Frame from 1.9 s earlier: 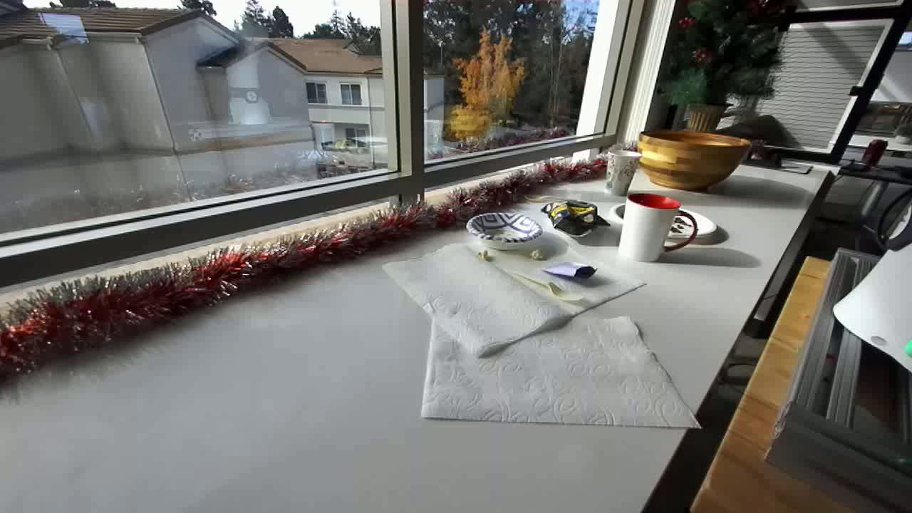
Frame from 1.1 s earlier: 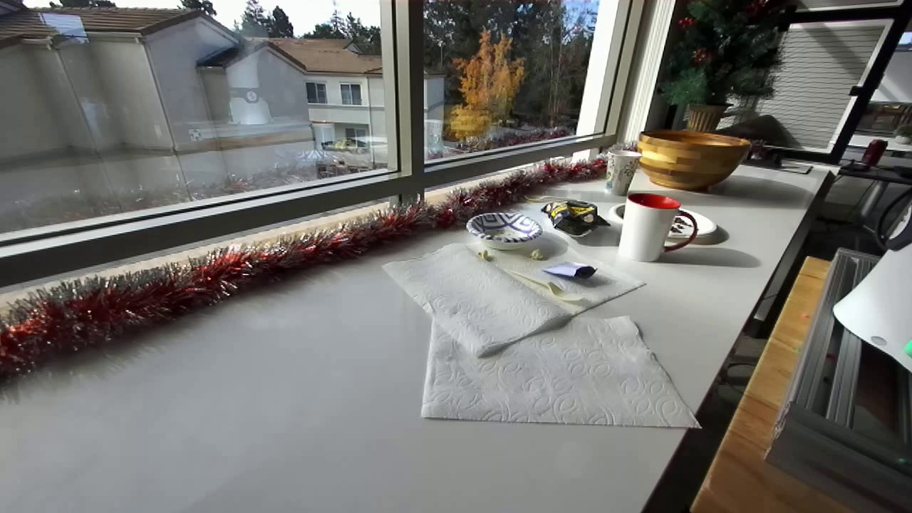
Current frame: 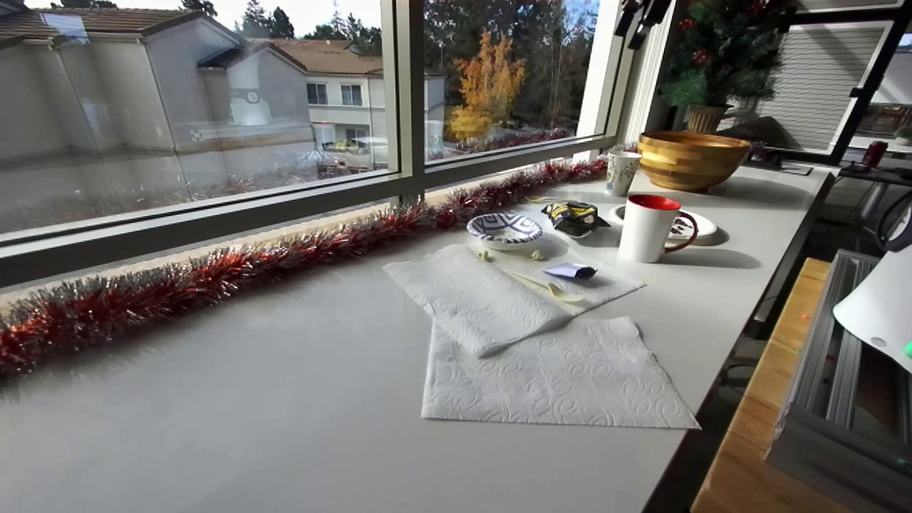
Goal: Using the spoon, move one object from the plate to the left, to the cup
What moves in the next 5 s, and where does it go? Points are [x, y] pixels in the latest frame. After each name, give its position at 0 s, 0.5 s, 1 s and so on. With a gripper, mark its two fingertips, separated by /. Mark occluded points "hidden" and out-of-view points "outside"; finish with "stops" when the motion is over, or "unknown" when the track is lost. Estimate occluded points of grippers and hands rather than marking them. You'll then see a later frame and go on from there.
gripper: [621, 35]/[633, 47] [582, 60]/[604, 69] [594, 80]/[615, 89] [593, 83]/[614, 92] [588, 91]/[606, 99] [573, 125]/[588, 132] [556, 156]/[571, 161] [551, 174]/[565, 180] [546, 180]/[559, 186] [543, 190]/[553, 195] [544, 196]/[550, 199]

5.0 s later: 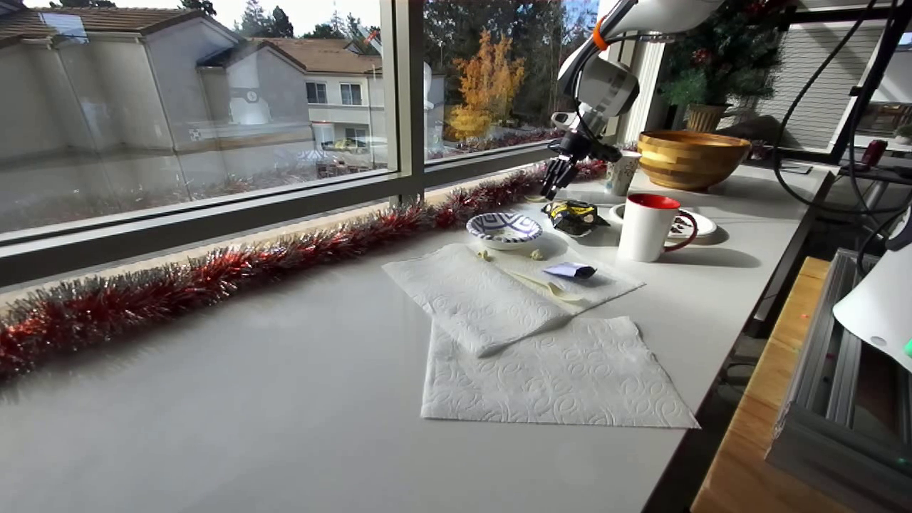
cream plastic spoon: [550, 198] [554, 190] [545, 182] [535, 175] [531, 172] [531, 175] [527, 182] [524, 195] [525, 208] [525, 214] [523, 215]
gripper: [544, 196]/[550, 199] [553, 194]/[554, 195] [561, 171]/[564, 171] [547, 171]/[551, 171] [529, 173]/[533, 173] [530, 174]/[535, 175] [525, 184]/[530, 184] [524, 194]/[528, 195] [524, 213]/[528, 213] stops

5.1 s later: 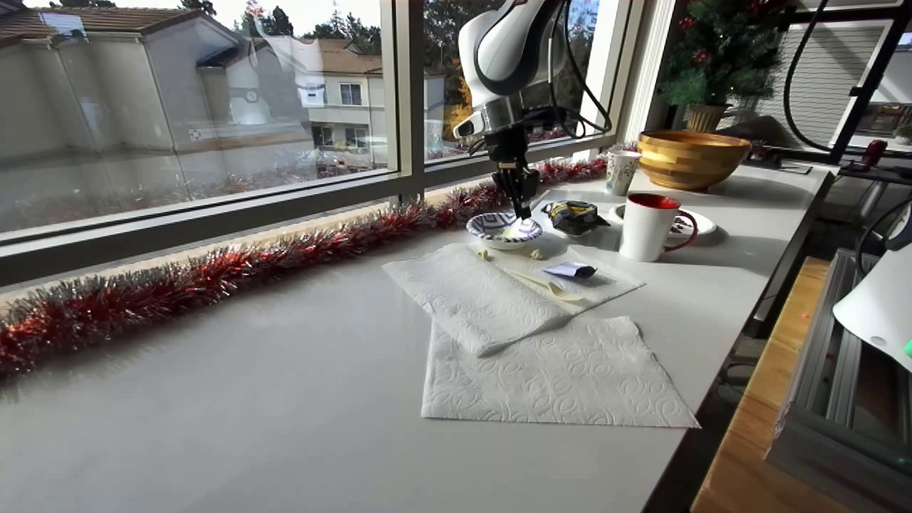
cream plastic spoon: [523, 215] [517, 215] [513, 215] [513, 214] [514, 214] [517, 216] [517, 217] [513, 220] [510, 223] [509, 227] [508, 231]
gripper: [524, 217]/[527, 217] [517, 219]/[521, 220] [510, 219]/[514, 220] [512, 218]/[516, 220] [512, 216]/[516, 217] [516, 217]/[520, 219] [518, 219]/[522, 220] [510, 218]/[514, 220] [509, 224]/[514, 224] [509, 230]/[515, 231] [508, 234]/[514, 235]

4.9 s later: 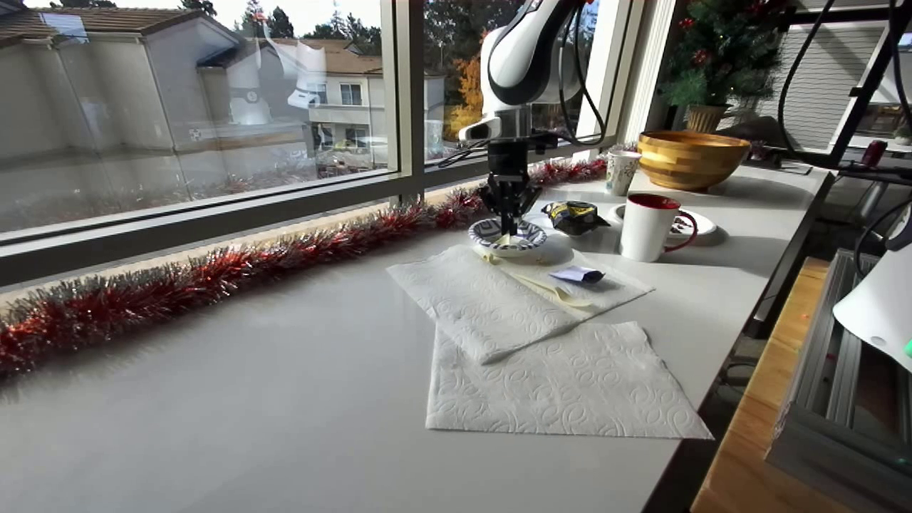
cream plastic spoon: [509, 231] [505, 232] [506, 231] [519, 217] [550, 199] [607, 177] [636, 172] [648, 175] [659, 174] [670, 170] [673, 167]
popcorn piece: [503, 241] [499, 241] [499, 239] [511, 227] [545, 209] [611, 184] [644, 177] [657, 181] [667, 181] [677, 179] [683, 180]
gripper: [509, 234]/[514, 234] [503, 236]/[509, 236] [504, 233]/[509, 234] [508, 222]/[514, 222] [551, 198]/[557, 197] [612, 176]/[619, 175] [636, 175]/[642, 173] [644, 178]/[651, 175] [656, 175]/[664, 172] [670, 170]/[677, 167] [682, 163]/[689, 158]

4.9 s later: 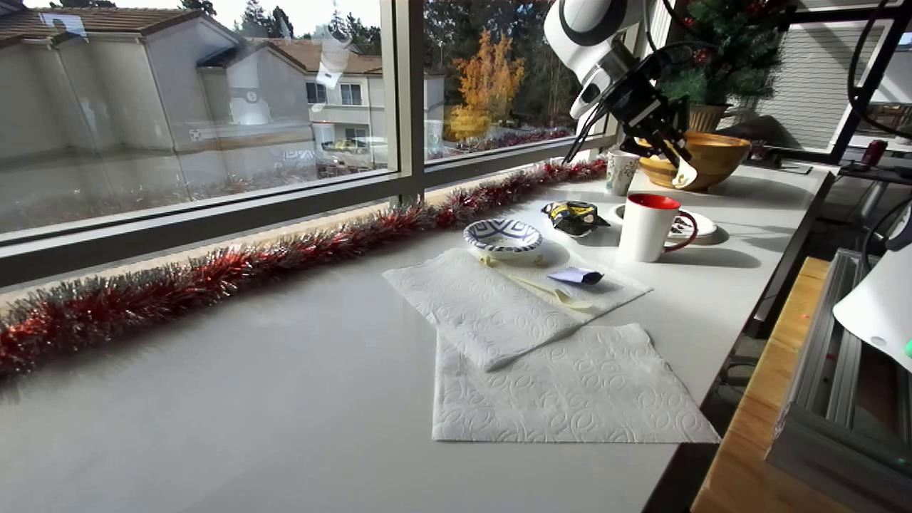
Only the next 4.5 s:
cream plastic spoon: [678, 168] [658, 164] [634, 162] [577, 172] [530, 186] [512, 207] [507, 222] [506, 234] stops
gripper: [681, 164]/[688, 159] [674, 155]/[680, 152] [636, 162]/[642, 158] [576, 174]/[582, 172] [528, 188]/[534, 187] [513, 209]/[518, 209] [506, 227]/[511, 226] [502, 212]/[521, 211] [538, 154]/[567, 153] [570, 116]/[588, 118]

